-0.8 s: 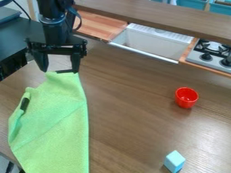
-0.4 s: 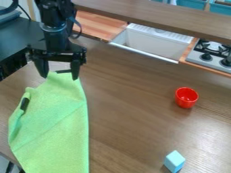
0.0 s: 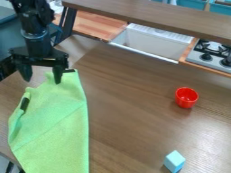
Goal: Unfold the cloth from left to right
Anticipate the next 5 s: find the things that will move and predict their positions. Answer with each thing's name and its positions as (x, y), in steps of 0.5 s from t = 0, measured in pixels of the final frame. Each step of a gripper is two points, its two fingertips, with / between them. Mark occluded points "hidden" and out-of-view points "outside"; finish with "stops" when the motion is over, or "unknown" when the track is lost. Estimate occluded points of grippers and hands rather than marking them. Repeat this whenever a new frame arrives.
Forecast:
green cloth: (53, 126) (53, 126) (53, 126) (53, 126) (53, 126) (53, 126) (53, 126) (50, 126) (49, 126) stops
black robot gripper: (27, 81)/(58, 83) (14, 84)/(42, 89) (0, 87)/(26, 94) (0, 102)/(21, 111) (0, 108)/(22, 116) (1, 105)/(27, 111) (3, 100)/(31, 103) (5, 102)/(32, 104) (6, 104)/(33, 105) (11, 107)/(26, 107) (16, 109)/(19, 109)

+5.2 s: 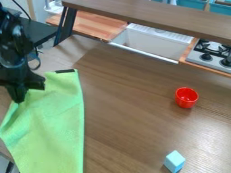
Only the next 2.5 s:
green cloth: (48, 125) (55, 127) (62, 119) (83, 120) (91, 122) (95, 122)
black robot gripper: (17, 103)/(21, 103) (48, 90)/(52, 90) (101, 97)/(106, 98) (142, 100)/(146, 101) (156, 101)/(160, 101) (162, 100)/(167, 100)

